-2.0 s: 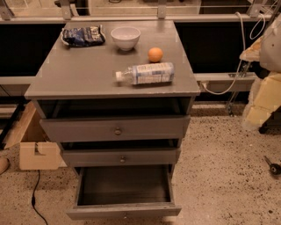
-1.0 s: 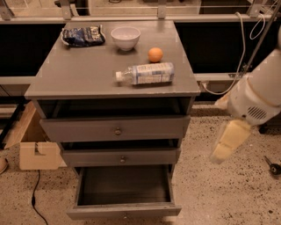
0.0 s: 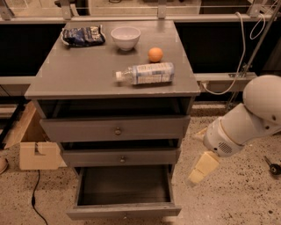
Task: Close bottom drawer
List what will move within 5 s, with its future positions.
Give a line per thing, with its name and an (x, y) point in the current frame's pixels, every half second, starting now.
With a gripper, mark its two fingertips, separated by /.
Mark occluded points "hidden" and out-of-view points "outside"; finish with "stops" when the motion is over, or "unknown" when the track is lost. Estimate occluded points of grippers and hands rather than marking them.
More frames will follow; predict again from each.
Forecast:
robot gripper with yellow fingers: (190, 185)/(193, 137) (180, 203)/(184, 158) (170, 215)/(173, 174) (162, 219)/(164, 182) (159, 222)/(161, 187) (159, 222)/(162, 194) (161, 220)/(163, 210) (165, 220)/(165, 218) (164, 220)/(164, 217) (163, 217)/(163, 215) (161, 214)/(161, 212)

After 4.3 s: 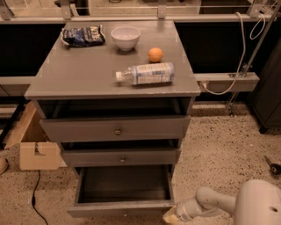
gray wooden drawer: (125, 190) (125, 188) (125, 187) (125, 185) (125, 183) (125, 181) (125, 179) (125, 177) (125, 176) (125, 172) (125, 170)
robot gripper with yellow fingers: (164, 218)/(164, 216) (162, 215)/(162, 213) (159, 212)/(160, 210) (158, 210)/(159, 208) (157, 207)/(157, 205) (156, 202)/(156, 200) (155, 200)/(155, 198) (154, 196)/(154, 195) (151, 192)/(151, 190) (151, 188)/(151, 187) (150, 184)/(150, 182)

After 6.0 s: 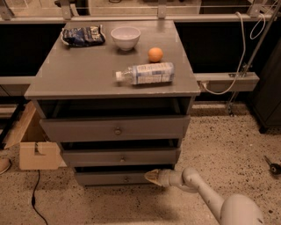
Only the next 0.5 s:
robot gripper with yellow fingers: (145, 177)/(145, 175) (153, 181)/(154, 179)

